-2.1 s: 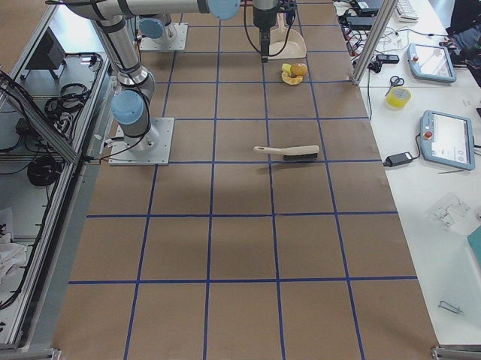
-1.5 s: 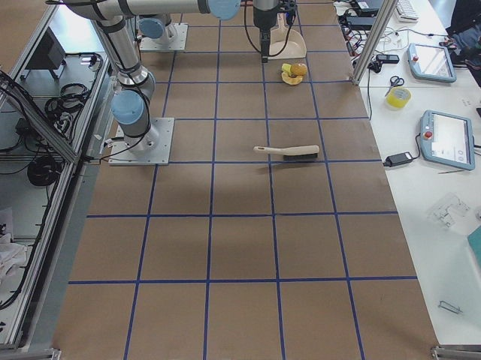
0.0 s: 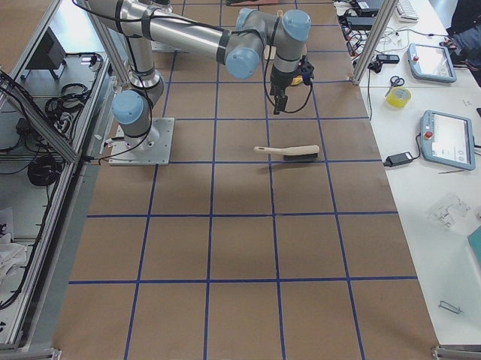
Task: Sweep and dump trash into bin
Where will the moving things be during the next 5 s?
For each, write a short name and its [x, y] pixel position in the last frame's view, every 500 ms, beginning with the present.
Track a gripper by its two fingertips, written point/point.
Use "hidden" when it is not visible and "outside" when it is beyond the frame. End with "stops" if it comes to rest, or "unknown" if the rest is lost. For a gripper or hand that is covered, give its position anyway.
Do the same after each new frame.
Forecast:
beige hand brush with black bristles: [290, 152] [290, 152] [290, 152] [290, 152] [289, 151] [291, 141] [293, 126] [299, 102] [292, 92] [286, 82] [285, 79]
robot's left gripper: outside [283, 4]/[268, 3] [286, 6]/[270, 5] [289, 8]/[274, 9] [289, 12]/[274, 13] [288, 19]/[274, 19] [287, 20]/[275, 20] [284, 21]/[275, 21] stops
robot's right gripper: [272, 96]/[275, 114] [272, 131]/[276, 149] [267, 142]/[271, 159] [263, 147]/[267, 161] [264, 151]/[266, 158] [265, 149]/[266, 153] [269, 124]/[269, 128] [274, 98]/[274, 102] [271, 84]/[270, 88] [263, 76]/[263, 79] [261, 73]/[261, 76]

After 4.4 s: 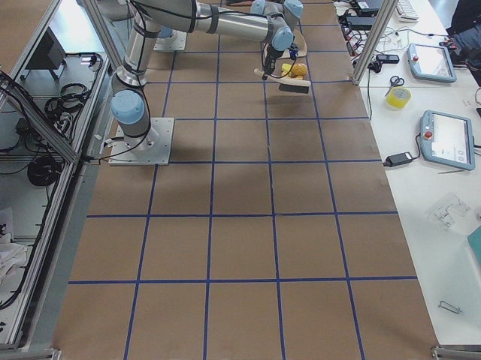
beige hand brush with black bristles: [286, 83] [285, 80] [284, 76] [283, 73] [283, 68] [284, 60] [283, 54] [279, 48] [275, 42] [279, 45] [282, 48]
yellow sponge piece: [286, 68] [286, 68] [286, 68] [284, 65] [281, 61] [279, 54] [279, 51] hidden hidden hidden [275, 45]
orange-brown bread roll: [299, 69] [299, 69] [299, 68] [298, 66] [297, 60] [299, 54] [298, 50] [295, 48] stops
curved croissant piece: [292, 77] [291, 75] [291, 74] [291, 73] hidden hidden hidden hidden [286, 61] stops
robot's right gripper: [264, 77]/[264, 80] [261, 73]/[261, 76] [262, 72]/[263, 75] [262, 68]/[262, 71] [263, 65]/[263, 68] [264, 58]/[264, 62] [264, 52]/[264, 55] [256, 43]/[256, 47] [254, 38]/[254, 42] [257, 38]/[258, 42] [264, 49]/[264, 52]

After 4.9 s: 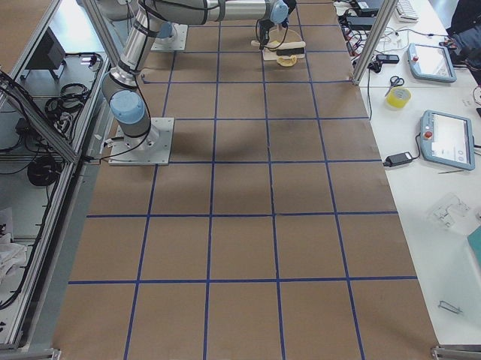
beige hand brush with black bristles: [282, 47] [282, 50] [281, 53] [281, 55] [278, 48] [277, 44] [283, 49] [289, 54] [294, 77] [298, 106] [297, 128]
beige dustpan: [284, 42] [284, 42] [284, 42] [284, 42] [284, 42] [283, 42] [283, 42] [283, 42] [282, 32] [280, 19] hidden
yellow sponge piece: [275, 45] [275, 45] [275, 45] [275, 45] hidden hidden hidden hidden hidden [268, 21] hidden
orange-brown bread roll: [292, 47] [292, 47] [292, 47] [292, 47] [291, 44] [291, 41] [291, 41] [291, 41] [290, 32] [289, 21] hidden
curved croissant piece: [286, 61] hidden hidden hidden hidden hidden hidden [283, 44] [282, 35] [280, 23] hidden
robot's left gripper: [282, 22]/[277, 22] [282, 22]/[277, 22] [282, 22]/[277, 22] [282, 22]/[276, 22] [282, 22]/[276, 22] [282, 22]/[276, 22] [282, 23]/[276, 22] [281, 22]/[276, 22] [281, 19]/[276, 19] [277, 5]/[272, 5] outside
robot's right gripper: [261, 46]/[262, 49] [267, 57]/[267, 60] [266, 61]/[267, 64] [261, 54]/[261, 58] [255, 43]/[255, 46] [254, 40]/[254, 44] [258, 44]/[258, 48] [266, 50]/[266, 53] [273, 66]/[273, 70] [274, 101]/[274, 105] [274, 129]/[274, 134]

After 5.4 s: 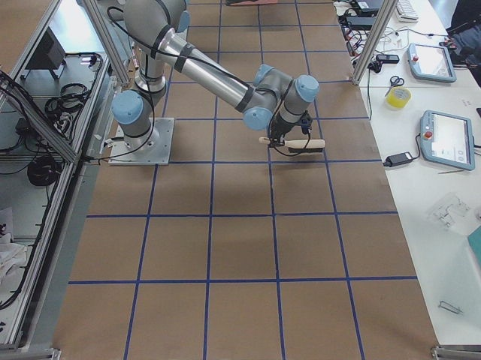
beige hand brush with black bristles: [295, 145] [293, 147] [292, 150] [290, 152] [288, 152] stops
robot's right gripper: [270, 142]/[270, 147] [266, 146]/[267, 151] [264, 148]/[265, 152] [264, 148]/[265, 152] [263, 148]/[263, 153] [261, 149]/[262, 155] [262, 148]/[262, 156] [263, 147]/[263, 156] [272, 139]/[273, 150] [273, 110]/[274, 125] [269, 84]/[271, 101]

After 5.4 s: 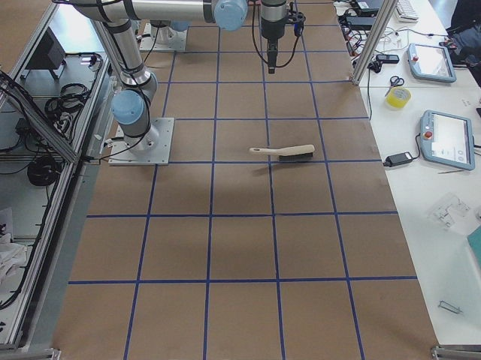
beige dustpan: hidden hidden hidden hidden hidden [284, 10] [286, 23] [287, 35] [286, 39] [286, 43] [286, 44]
robot's left gripper: outside outside outside outside outside outside [286, 6]/[281, 6] [288, 16]/[283, 15] [288, 21]/[282, 20] stops
robot's right gripper: [273, 57]/[272, 73] [270, 45]/[268, 60] [270, 44]/[268, 59] [269, 41]/[267, 57] [266, 41]/[264, 57] [263, 41]/[262, 57] stops

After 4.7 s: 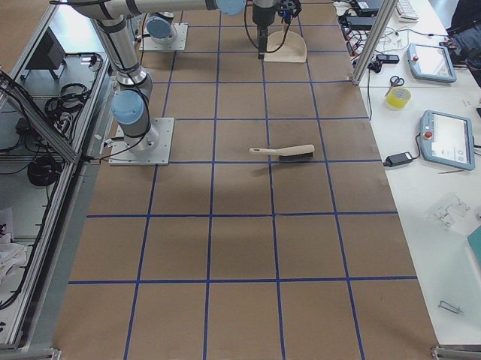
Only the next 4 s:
robot's left gripper: [288, 24]/[283, 23] [291, 22]/[283, 21] [292, 15]/[285, 15] [286, 2]/[278, 3] outside outside outside stops

